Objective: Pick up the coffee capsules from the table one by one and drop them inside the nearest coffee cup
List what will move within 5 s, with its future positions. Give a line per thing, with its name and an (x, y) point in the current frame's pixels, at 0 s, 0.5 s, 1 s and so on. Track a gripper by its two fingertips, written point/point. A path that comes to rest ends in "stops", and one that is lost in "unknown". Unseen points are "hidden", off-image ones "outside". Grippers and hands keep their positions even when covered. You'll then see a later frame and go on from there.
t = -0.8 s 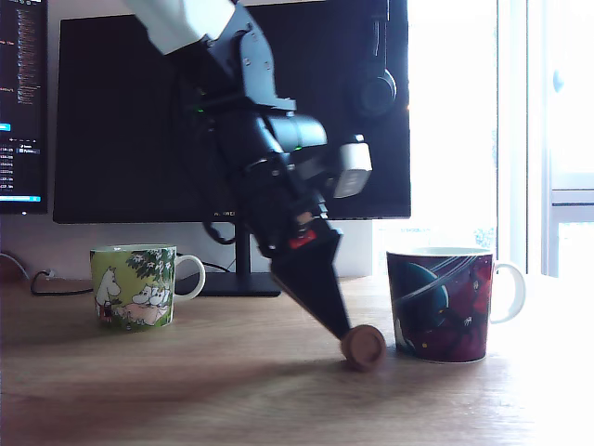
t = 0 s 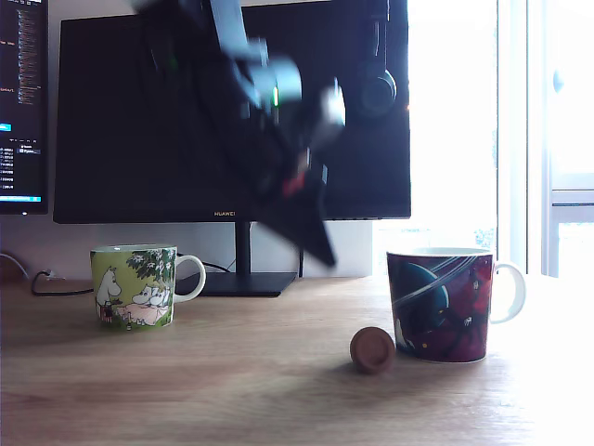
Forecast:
gripper: (334, 268)/(334, 268) (304, 263)/(304, 263) (269, 261)/(269, 261) (259, 287)/(260, 287) (268, 301)/(285, 301) (283, 304)/(324, 311) (303, 310)/(348, 314) (338, 312)/(385, 315) (357, 344)/(406, 347) (370, 354)/(416, 361) (381, 360)/(401, 364)

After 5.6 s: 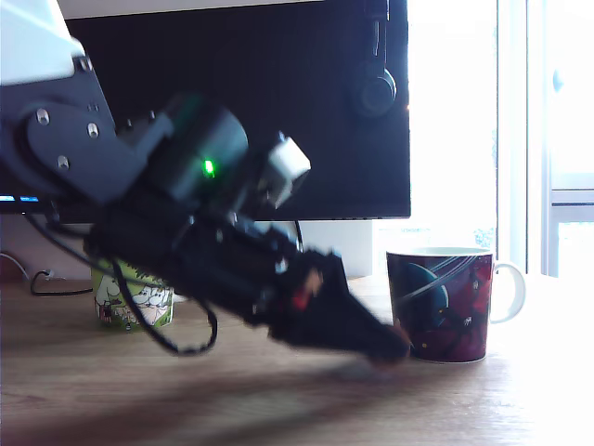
brown coffee capsule: (387, 346) (388, 208) (404, 169) (427, 184) (437, 215) (439, 237) hidden hidden hidden hidden hidden
dark red and blue mug: (447, 304) (447, 304) (447, 304) (447, 304) (447, 304) (447, 304) (447, 305) (441, 305) (436, 304) stops
gripper: (388, 348)/(405, 349) (385, 180)/(401, 172) (396, 143)/(414, 134) (424, 207)/(445, 203) (434, 243)/(455, 242) (437, 247)/(458, 246) (424, 255)/(455, 254) (411, 253)/(462, 250) (424, 233)/(442, 229) (424, 193)/(424, 192) (273, 172)/(273, 172)

